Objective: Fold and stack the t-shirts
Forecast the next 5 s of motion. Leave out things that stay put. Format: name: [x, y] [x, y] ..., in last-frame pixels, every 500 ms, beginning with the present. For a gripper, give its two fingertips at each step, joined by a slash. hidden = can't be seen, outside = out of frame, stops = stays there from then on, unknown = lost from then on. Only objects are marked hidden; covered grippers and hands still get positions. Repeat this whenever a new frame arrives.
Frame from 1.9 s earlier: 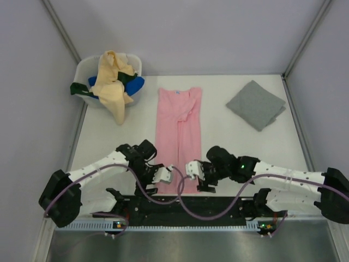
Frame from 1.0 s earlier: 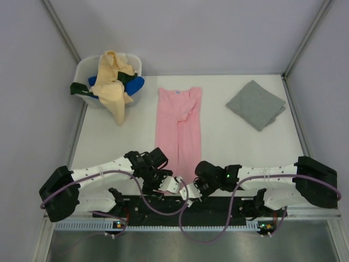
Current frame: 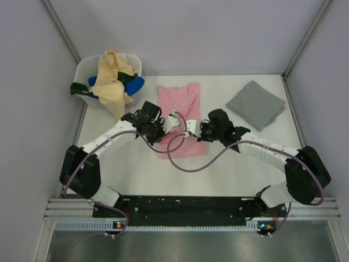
pink t-shirt: [181, 122] [180, 118] [181, 116] [180, 116] [179, 116] [180, 117] [181, 126] [178, 156] [180, 167] [181, 162] [180, 157]
robot's left gripper: [160, 141]/[160, 141] [159, 124]/[159, 124] [157, 115]/[159, 117] [158, 120]/[161, 128] [162, 142]/[163, 152] [161, 145]/[161, 145] [162, 151]/[162, 151] [149, 175]/[149, 175] [148, 158]/[148, 158] [151, 143]/[151, 143] [155, 140]/[155, 140]
robot's right gripper: [198, 133]/[198, 132] [196, 120]/[196, 120] [197, 115]/[198, 113] [197, 120]/[200, 108] [203, 149]/[202, 141] [203, 142]/[203, 141] [202, 150]/[202, 149] [205, 179]/[205, 179] [206, 155]/[206, 155] [204, 144]/[204, 144] [204, 140]/[204, 139]

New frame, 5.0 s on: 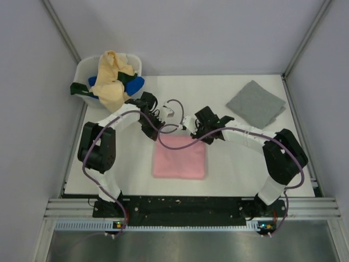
pink t-shirt: [180, 157] [179, 157] [178, 156] [179, 153] [180, 150] [181, 147] [184, 144] [186, 141] [193, 130] [206, 108] [218, 97]
robot's left gripper: [155, 139]/[156, 140] [150, 125]/[153, 129] [161, 143]/[162, 143] [159, 132]/[162, 134] [160, 146]/[162, 148] [158, 151]/[160, 153] [157, 151]/[160, 153] [154, 149]/[158, 154] [143, 138]/[150, 146] stops
robot's right gripper: [204, 140]/[205, 138] [202, 122]/[207, 119] [198, 141]/[198, 141] [203, 130]/[203, 130] [193, 150]/[193, 150] [201, 146]/[210, 148] [195, 141]/[199, 143] [201, 142]/[201, 142] [208, 122]/[209, 122] [221, 101]/[221, 101] [232, 90]/[233, 90]

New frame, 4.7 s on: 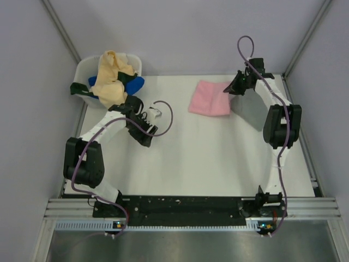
pink t-shirt: [211, 99] [225, 96] [239, 93] [247, 97] [252, 104] [256, 107] [257, 107] stops
folded grey t-shirt: [256, 105] [256, 105] [256, 105] [257, 106] [258, 108] [259, 109] [260, 109] [260, 109] [260, 109] stops
robot's right gripper: [225, 92]/[225, 92] [238, 84]/[239, 84] [253, 82]/[254, 83] [264, 92]/[265, 92] [272, 108]/[272, 108] [277, 116]/[283, 120] [282, 115]/[289, 121] [264, 124]/[269, 131] [263, 128]/[265, 131] [267, 126]/[267, 126] [276, 116]/[277, 116]

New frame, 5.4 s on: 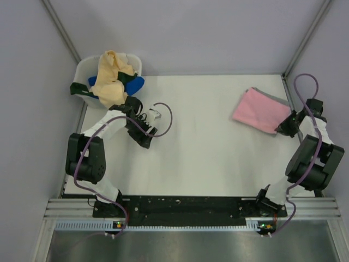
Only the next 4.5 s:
robot's left gripper: [141, 139]/[149, 147] [141, 140]/[149, 148] [140, 137]/[148, 146] [139, 135]/[147, 144] [137, 134]/[146, 143] [137, 135]/[145, 143] [136, 134]/[145, 143] [135, 128]/[146, 138] [129, 130]/[145, 136] [125, 129]/[142, 133]
robot's right gripper: [276, 130]/[277, 131] [282, 127]/[286, 131] [266, 128]/[267, 128] [271, 111]/[272, 112] [242, 114]/[242, 114] [232, 111]/[232, 111] [252, 91]/[252, 92] [243, 92]/[260, 96] [246, 134]/[264, 137] [251, 138]/[269, 143]

